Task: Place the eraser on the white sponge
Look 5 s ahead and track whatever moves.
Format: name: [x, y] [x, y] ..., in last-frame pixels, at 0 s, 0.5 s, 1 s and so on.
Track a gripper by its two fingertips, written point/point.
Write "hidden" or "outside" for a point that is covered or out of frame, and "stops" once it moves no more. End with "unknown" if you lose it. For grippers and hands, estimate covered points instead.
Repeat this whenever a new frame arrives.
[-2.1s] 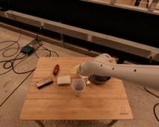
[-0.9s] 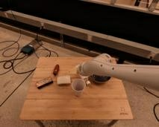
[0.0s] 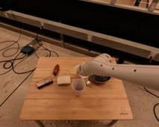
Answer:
robot's right gripper: [69, 74]/[83, 74] [69, 74]/[83, 74] [69, 74]/[83, 74] [69, 74]/[83, 74] [69, 74]/[83, 74] [69, 74]/[83, 74] [69, 74]/[83, 74] [69, 74]/[83, 74] [67, 74]/[81, 73] [58, 74]/[70, 68] [53, 74]/[63, 65]

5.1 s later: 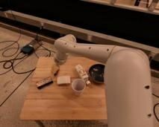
black eraser with orange label: [44, 83] [44, 83] [44, 83] [44, 83] [44, 83] [44, 83] [44, 83] [45, 83] [45, 83] [46, 81] [50, 76]
robot's right gripper: [52, 74]/[61, 65] [49, 77]/[56, 67] [49, 79]/[56, 68] [51, 81]/[56, 70] [49, 84]/[51, 71] [47, 87]/[47, 75] [47, 88]/[46, 76] [46, 88]/[45, 77] [46, 86]/[45, 80] [46, 82]/[46, 81] [47, 79]/[47, 78]

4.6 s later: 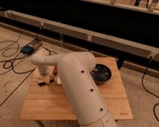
black eraser with orange label: [46, 80] [51, 75] [55, 71] [58, 71] [59, 72] [60, 75] [60, 76] [61, 76] [62, 76] stops
robot's right gripper: [47, 81]/[47, 81] [49, 77]/[49, 76] [57, 72]/[57, 71] [59, 72]/[59, 72] [60, 74]/[60, 73] [61, 78]/[62, 78] [61, 77]/[62, 76] [62, 77]/[62, 75] [63, 80]/[64, 76] [62, 84]/[65, 72] [61, 83]/[66, 71]

